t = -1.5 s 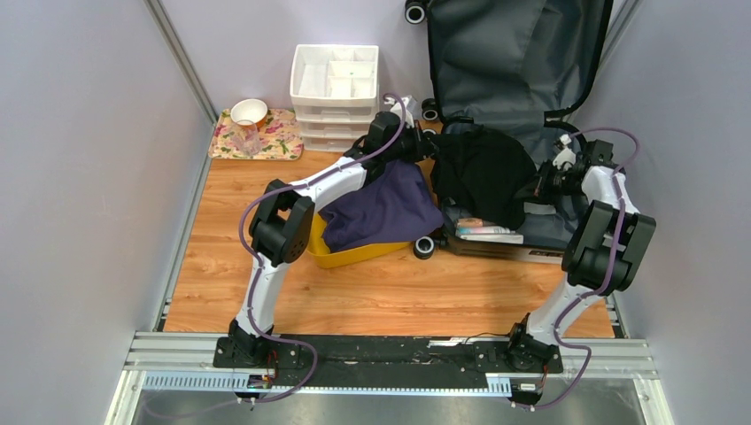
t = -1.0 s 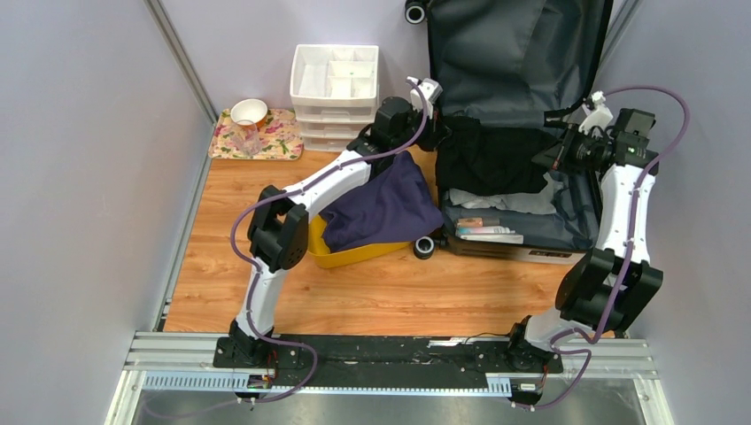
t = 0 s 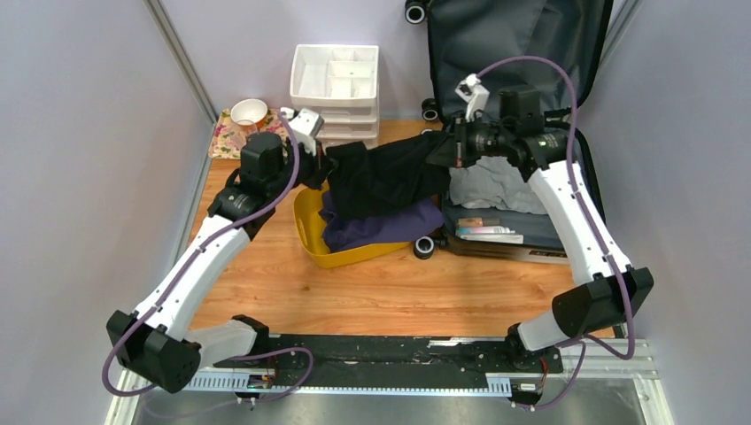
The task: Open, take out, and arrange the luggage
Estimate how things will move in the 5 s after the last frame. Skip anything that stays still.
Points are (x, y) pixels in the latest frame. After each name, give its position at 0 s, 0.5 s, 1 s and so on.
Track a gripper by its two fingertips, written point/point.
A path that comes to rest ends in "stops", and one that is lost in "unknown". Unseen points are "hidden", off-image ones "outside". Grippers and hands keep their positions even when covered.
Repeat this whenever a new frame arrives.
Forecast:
black garment: (385, 176) (373, 189) (362, 202) stops
robot's left gripper: (335, 161)/(335, 161) (308, 198)/(308, 198) (295, 183)/(318, 193) (330, 202)/(345, 213) (328, 215)/(345, 225) (327, 154)/(347, 169) (330, 156)/(349, 168) (330, 156)/(349, 168) (358, 153)/(376, 165) (439, 145)/(457, 142) (454, 175)/(472, 165)
robot's right gripper: (429, 159)/(429, 159) (399, 187)/(399, 187) (397, 191)/(415, 179) (383, 199)/(396, 190) (381, 210)/(395, 200) (448, 167)/(468, 156) (450, 195)/(471, 182) (465, 195)/(473, 189) (494, 185)/(494, 185) (490, 185)/(490, 185) (489, 181)/(489, 181)

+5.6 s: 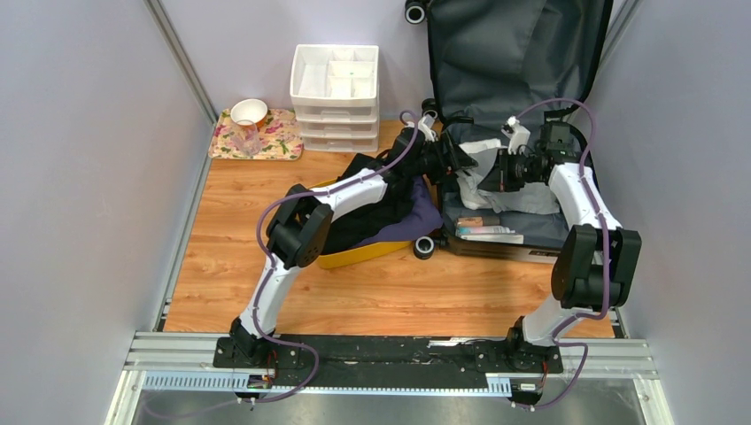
grey garment: (506, 181) (504, 180) (502, 180) (503, 179) (507, 177) (510, 175) (503, 177) (493, 173) (485, 169) stops
robot's left gripper: (460, 175)/(478, 165) (469, 174)/(469, 174) (461, 176)/(461, 176) (459, 175)/(459, 175) (459, 174)/(459, 174) (476, 163)/(476, 163) (471, 148)/(471, 148) (448, 142)/(448, 142) (438, 133)/(438, 133) stops
robot's right gripper: (479, 187)/(479, 187) (476, 183)/(486, 183) (543, 162)/(560, 168) (533, 188)/(555, 196) (538, 195)/(538, 195) (553, 164)/(553, 164) (540, 175)/(560, 181) (526, 189)/(545, 198) (516, 196)/(534, 206) (504, 191)/(518, 202) (516, 182)/(516, 182)

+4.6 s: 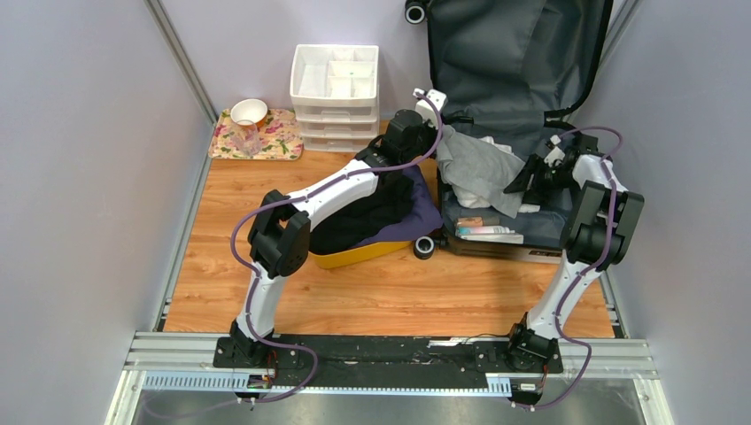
robot's right gripper: (505, 191)/(516, 200) (521, 172)/(521, 172) (527, 165)/(527, 165) (500, 188)/(517, 202) (490, 187)/(502, 203) (499, 188)/(510, 206) (486, 199)/(495, 218) (493, 193)/(501, 210) (495, 190)/(504, 206) (490, 191)/(496, 205) (497, 194)/(497, 194)

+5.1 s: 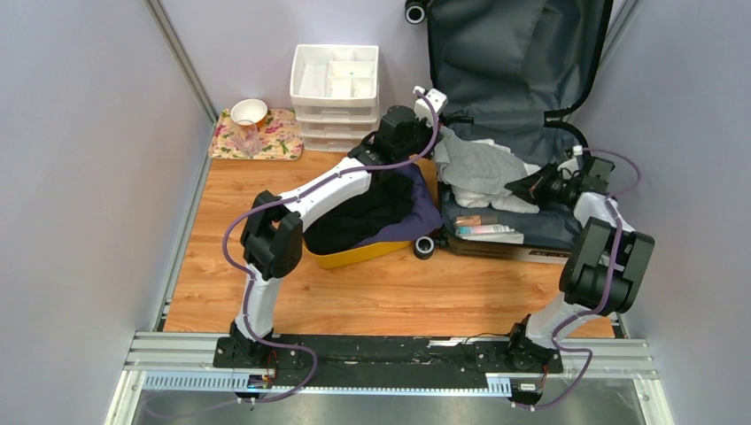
grey garment: (479, 164) (481, 149) (430, 135) (367, 193) (368, 209) stops
white towel: (492, 178) (492, 178) (492, 178) (492, 178) (492, 178) (492, 178) (492, 178) (492, 178) (487, 174) (472, 171) (465, 170)
robot's left gripper: (441, 135)/(441, 135) (444, 120)/(444, 120) (377, 116)/(377, 116) (311, 194)/(311, 194) (307, 218)/(325, 227) (305, 149)/(327, 163) (335, 152)/(353, 165) (402, 144)/(421, 156) (420, 142)/(441, 149) (396, 140)/(415, 140) (411, 143)/(427, 142)
robot's right gripper: (507, 185)/(507, 186) (527, 150)/(527, 150) (483, 123)/(483, 123) (393, 160)/(393, 160) (406, 215)/(420, 211) (473, 159)/(496, 157) (471, 182)/(497, 187) (470, 180)/(475, 182) (461, 154)/(461, 154) (417, 151)/(423, 154) (429, 150)/(440, 156)

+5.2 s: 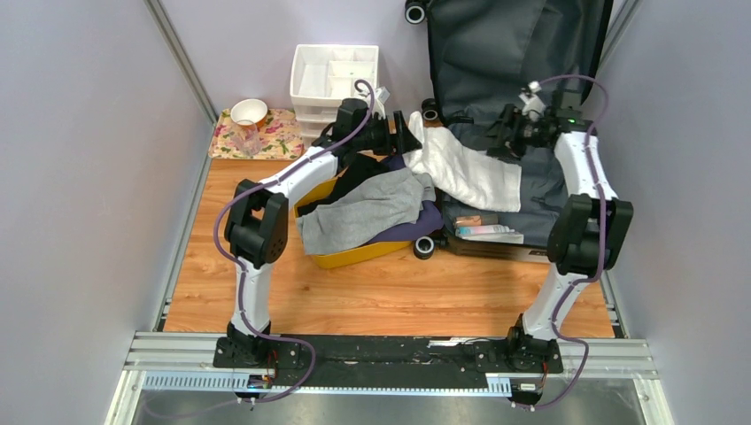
white towel: (464, 169) (464, 169) (462, 168) (458, 167) (457, 165) (458, 165) (460, 164) (460, 155) (443, 135) (393, 138) (368, 178)
robot's left gripper: (402, 147)/(421, 145) (409, 144)/(429, 145) (408, 146)/(429, 149) (405, 144)/(427, 148) (391, 141)/(414, 145) (405, 149)/(425, 152) (408, 148)/(426, 151) (415, 150)/(415, 150) (407, 114)/(407, 114) (339, 142)/(339, 142) (321, 232)/(321, 232)
robot's right gripper: (473, 143)/(485, 152) (502, 176)/(523, 191) (500, 186)/(522, 201) (486, 191)/(493, 198) (494, 183)/(495, 183) (494, 181)/(494, 181) (496, 173)/(496, 173) (497, 167)/(497, 167) (500, 123)/(500, 123) (429, 112)/(429, 112) (415, 197)/(415, 197)

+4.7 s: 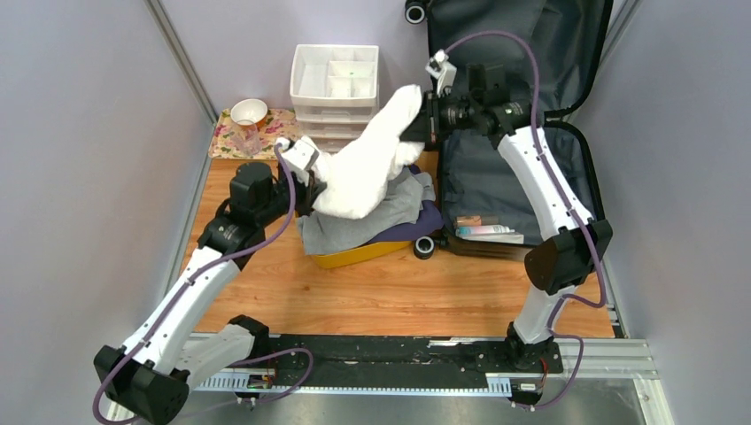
grey garment: (366, 210) (366, 210) (366, 210) (339, 211) (312, 211) (277, 211) (256, 208) (239, 205) stops
white towel: (367, 163) (368, 190) (367, 197) (329, 203) (290, 209) (244, 216) (227, 217) (213, 217) (208, 217) stops
purple garment: (383, 207) (383, 207) (383, 207) (356, 206) (330, 206) (294, 205) (270, 205) (252, 205) stops
yellow basket: (361, 216) (361, 216) (361, 216) (333, 219) (304, 222) (267, 225) (245, 227) (228, 228) stops
robot's left gripper: (325, 184)/(325, 184) (313, 228)/(316, 230) (324, 160)/(340, 182) (378, 191)/(384, 215) (315, 211)/(326, 232) (227, 234)/(251, 243) (191, 245)/(220, 241) (205, 199)/(234, 199) (276, 129)/(302, 144) (313, 141)/(332, 155) (322, 133)/(339, 145)
robot's right gripper: (404, 137)/(404, 137) (416, 195)/(417, 195) (431, 171)/(450, 165) (456, 164)/(478, 163) (457, 163)/(477, 163) (455, 162)/(475, 163) (455, 161)/(475, 161) (454, 159)/(475, 159) (490, 133)/(513, 137) (494, 204)/(510, 190) (476, 230)/(483, 209)

